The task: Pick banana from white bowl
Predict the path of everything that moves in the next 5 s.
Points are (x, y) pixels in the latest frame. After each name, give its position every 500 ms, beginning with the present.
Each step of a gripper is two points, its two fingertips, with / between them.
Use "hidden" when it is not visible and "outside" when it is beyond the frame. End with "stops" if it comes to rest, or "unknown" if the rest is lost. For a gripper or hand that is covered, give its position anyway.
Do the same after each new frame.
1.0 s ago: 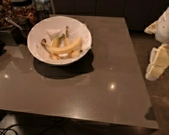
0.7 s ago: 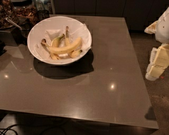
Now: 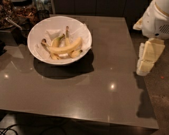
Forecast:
robot gripper: (141, 74)/(134, 28) (133, 70)/(122, 26) (128, 68)/(115, 23) (107, 57)/(95, 17) (87, 45)/(77, 10) (74, 46)/(69, 17) (66, 47)/(64, 22) (66, 50)/(64, 26) (65, 53)/(65, 31) (65, 55)/(64, 33) (65, 57)/(65, 39)

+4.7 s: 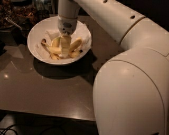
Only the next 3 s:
long yellow banana: (64, 49) (64, 49) (64, 49) (64, 48) (62, 48) (59, 48) (56, 49)
robot gripper: (64, 56)/(64, 35) (65, 57)/(65, 41) (65, 57)/(65, 44) (64, 55)/(64, 46) (63, 55)/(63, 47) (61, 57)/(61, 47) (59, 58)/(58, 46)

